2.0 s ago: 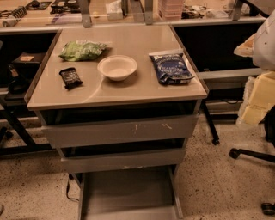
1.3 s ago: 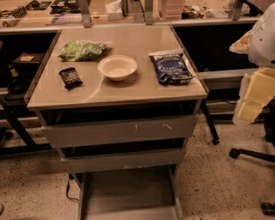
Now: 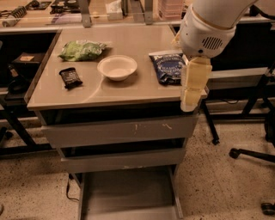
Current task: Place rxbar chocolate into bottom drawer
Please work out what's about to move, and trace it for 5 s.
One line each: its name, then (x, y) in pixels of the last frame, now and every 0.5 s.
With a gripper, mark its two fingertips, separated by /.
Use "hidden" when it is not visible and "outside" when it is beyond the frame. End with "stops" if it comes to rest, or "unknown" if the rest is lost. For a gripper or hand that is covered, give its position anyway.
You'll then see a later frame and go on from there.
robot gripper with yellow fingers: (187, 109)/(172, 43) (164, 91)/(150, 32) (136, 74)/(122, 22) (130, 73)/(115, 21) (115, 69)/(98, 19) (105, 67)/(87, 19) (101, 67)/(82, 20) (88, 71)/(68, 26) (82, 75)/(60, 32) (78, 78)/(57, 37) (74, 81)/(56, 42)

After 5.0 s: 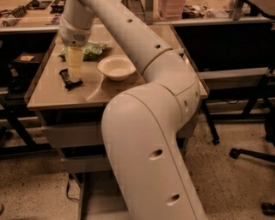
black rxbar chocolate bar: (71, 78) (71, 78) (71, 78) (71, 78) (71, 78) (71, 78) (71, 79) (71, 79) (71, 79) (72, 74) (72, 68)
robot gripper with yellow fingers: (74, 81)/(56, 42) (73, 83)/(57, 45) (74, 86)/(59, 49) (75, 89)/(61, 53) (76, 92)/(62, 57) (74, 91)/(64, 61) (72, 89)/(67, 67) (71, 88)/(68, 73) (71, 87)/(69, 76) (72, 82)/(70, 71) (71, 78)/(70, 66)

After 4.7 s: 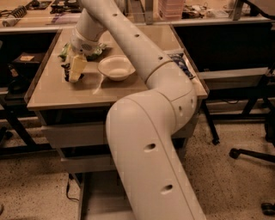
black rxbar chocolate bar: (72, 72) (71, 66) (70, 61) (68, 69) (64, 82) (64, 93) (65, 105) (66, 120) (75, 136) (85, 148) (90, 159)
robot gripper with yellow fingers: (72, 81)/(70, 69) (71, 76)/(69, 65) (69, 71)/(68, 61) (66, 80)/(66, 69) (60, 93)/(61, 81) (60, 105)/(61, 93) (60, 116)/(61, 105) (60, 131)/(63, 120) (68, 144)/(71, 135) (78, 154)/(82, 147) (83, 164)/(87, 158)

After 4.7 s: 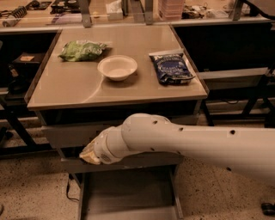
black rxbar chocolate bar: (89, 152) (91, 162) (93, 173) (97, 184) (104, 196) (106, 195) (107, 194) (107, 194) (108, 195) (110, 197) (111, 198)
robot gripper with yellow fingers: (82, 157)/(85, 151) (84, 167)/(87, 161) (86, 177)/(90, 172) (91, 187)/(94, 182) (99, 197)/(101, 192) (100, 196)/(102, 192) (102, 195)/(104, 191) (103, 195)/(104, 190) (104, 196)/(106, 191) (107, 197)/(108, 193) (107, 198)/(109, 194)

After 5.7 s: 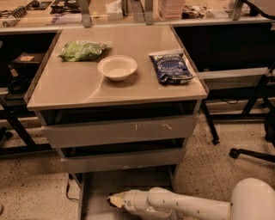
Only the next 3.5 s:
black rxbar chocolate bar: (114, 200) (114, 200) (114, 202) (115, 203) (115, 205) (115, 205) (115, 205) (109, 206)
robot gripper with yellow fingers: (110, 200)/(111, 196) (110, 200)/(111, 196) (110, 201)/(112, 198) (111, 203)/(112, 199) (111, 205)/(112, 201) (111, 205)/(112, 201) (111, 205)/(112, 201) (106, 208)/(116, 202)

